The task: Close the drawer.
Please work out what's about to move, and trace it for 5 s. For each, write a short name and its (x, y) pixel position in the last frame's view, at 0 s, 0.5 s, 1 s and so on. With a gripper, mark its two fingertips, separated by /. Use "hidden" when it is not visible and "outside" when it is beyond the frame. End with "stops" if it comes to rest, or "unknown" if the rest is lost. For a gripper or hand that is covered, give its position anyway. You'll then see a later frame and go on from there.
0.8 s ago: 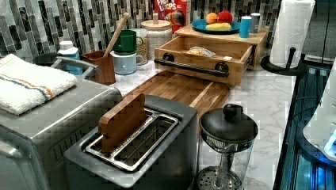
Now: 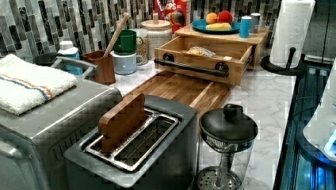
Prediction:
wooden drawer with black handle: (204, 58) (204, 58) (204, 58) (204, 58) (204, 58) (204, 58) (204, 58) (204, 58) (206, 57) (209, 54) (215, 48)
black robot gripper: outside (150, 10)/(172, 9) (151, 19)/(172, 17) (160, 39)/(166, 38) (164, 58)/(166, 57) (164, 73)/(166, 72) (170, 79)/(172, 78) (180, 75)/(182, 74) (187, 74)/(189, 73) (193, 69)/(195, 68) (197, 65)/(199, 64)

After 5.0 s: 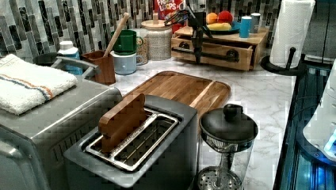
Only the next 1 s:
black robot gripper: (197, 65)/(199, 64) (204, 58)/(206, 57) (204, 58)/(206, 57)

